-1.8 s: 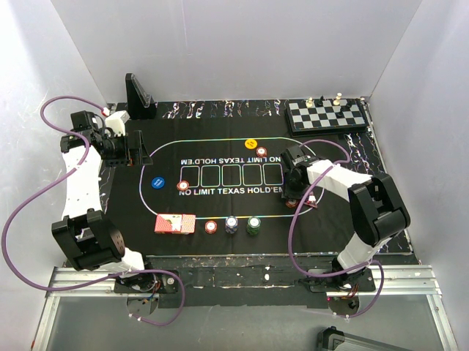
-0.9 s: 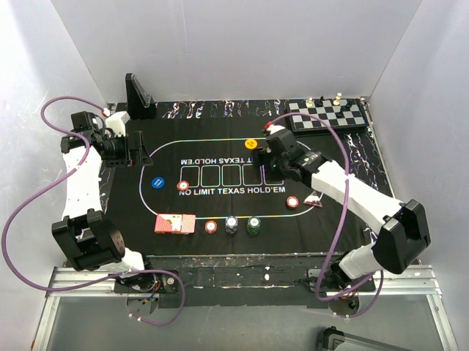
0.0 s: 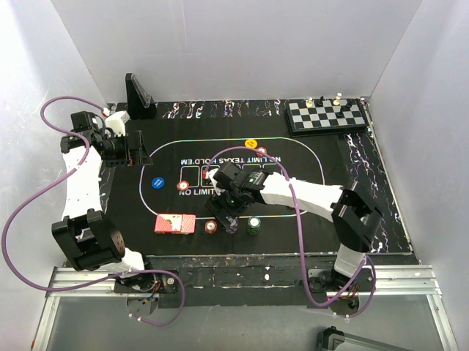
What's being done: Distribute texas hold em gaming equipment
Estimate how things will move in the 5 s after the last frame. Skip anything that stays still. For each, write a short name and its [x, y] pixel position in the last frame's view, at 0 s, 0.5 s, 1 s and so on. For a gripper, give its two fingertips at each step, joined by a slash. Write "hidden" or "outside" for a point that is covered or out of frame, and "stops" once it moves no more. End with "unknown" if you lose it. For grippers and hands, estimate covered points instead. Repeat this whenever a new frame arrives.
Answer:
blue and white poker chip stack: [232, 222] [232, 222] [232, 222] [232, 222] [232, 222] [232, 222] [231, 220] [228, 214] hidden hidden hidden
right gripper: [222, 227]/[240, 216] [223, 228]/[240, 217] [226, 227]/[237, 220] [226, 225]/[237, 219] [226, 225]/[237, 219] [226, 224]/[237, 218] [226, 223]/[237, 216] [218, 215]/[228, 208] [188, 200]/[199, 194] [185, 200]/[196, 193] [185, 198]/[196, 191]

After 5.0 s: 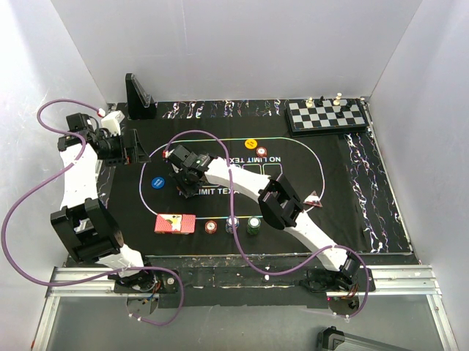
blue and white poker chip stack: [232, 224] [232, 224] [232, 224] [232, 224] [232, 224] [232, 224] [232, 222] hidden hidden [275, 151] [275, 152]
right gripper: [185, 197]/[196, 191] [183, 200]/[201, 189] [190, 199]/[208, 189] [214, 201]/[231, 191] [218, 210]/[233, 201] [223, 219]/[236, 211] [226, 224]/[237, 218] [239, 192]/[251, 188] [260, 157]/[273, 156] [268, 151]/[283, 149] [265, 150]/[287, 148]

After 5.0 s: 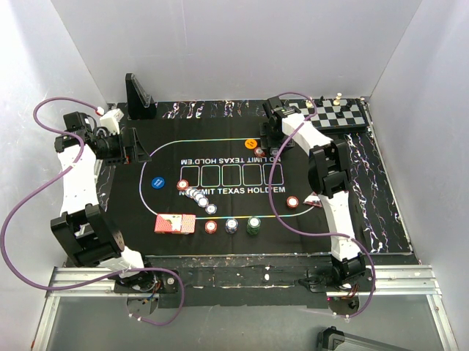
blue and white poker chip stack: [232, 226] [232, 226] [232, 226] [232, 226] [231, 226] [234, 225] [251, 218] [268, 212] [278, 211] [281, 214] [281, 215]
right gripper: [265, 150]/[287, 148] [251, 167]/[273, 162] [220, 224]/[239, 213] [219, 231]/[239, 220] [223, 234]/[239, 223] [229, 230]/[240, 222] [246, 222]/[257, 217] [262, 214]/[275, 211] [270, 212]/[286, 209] [272, 214]/[292, 211] [269, 203]/[292, 200]

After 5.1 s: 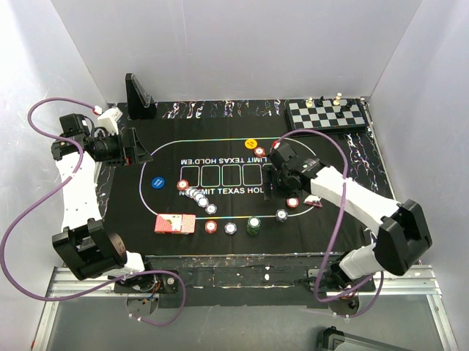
green poker chip stack: [254, 223] [254, 223] [254, 223] [254, 223] [250, 213] [240, 203] [227, 197] [214, 192] [210, 192] stops
right gripper: [267, 199]/[292, 196] [254, 215]/[277, 208] [244, 228]/[263, 219] [247, 227]/[260, 220] [244, 217]/[256, 211] [234, 206]/[246, 200] [221, 198]/[233, 193] [207, 191]/[219, 187] [200, 190]/[217, 184] [196, 190]/[217, 183] [200, 185]/[222, 177]

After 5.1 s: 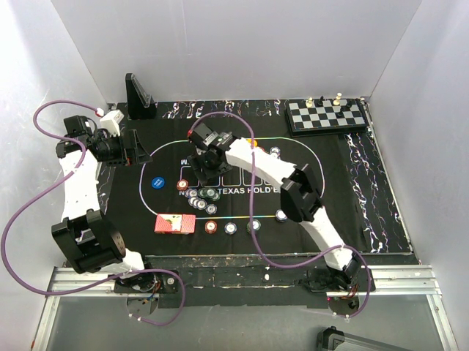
green poker chip stack: [254, 226] [254, 226] [254, 226] [254, 226] [255, 224] [257, 193] [254, 163] [249, 158] stops
right gripper: [202, 183]/[224, 175] [234, 205]/[258, 195] [241, 226]/[264, 217] [245, 227]/[261, 220] [248, 224]/[261, 219] [250, 193]/[263, 190] [247, 163]/[261, 161] [242, 156]/[257, 155] [238, 156]/[258, 154] [237, 155]/[261, 153] [240, 191]/[264, 186]

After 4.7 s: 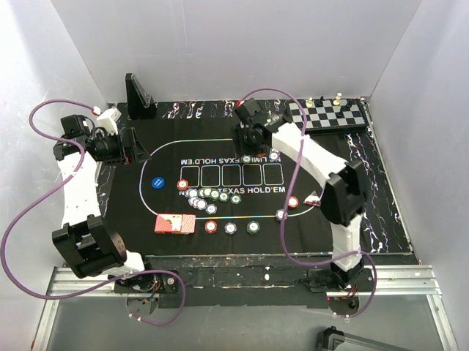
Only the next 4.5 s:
green poker chip stack: [253, 227] [253, 227] [253, 227] [253, 227] [258, 217] [266, 200] [277, 194] [288, 189] [296, 190] [298, 192]
left gripper: [150, 159]/[148, 153] [150, 159]/[148, 153] [150, 158]/[148, 153] [150, 158]/[148, 152] [150, 158]/[148, 152] [150, 158]/[148, 152] [150, 158]/[148, 152] [150, 158]/[148, 152] [150, 158]/[148, 152] [162, 160]/[160, 153]
right gripper: [237, 154]/[261, 152] [243, 223]/[266, 215] [244, 226]/[263, 219] [245, 228]/[260, 223] [251, 218]/[264, 215] [260, 200]/[273, 197] [270, 194]/[284, 193] [281, 189]/[294, 188] [289, 189]/[302, 189] [290, 187]/[309, 188]

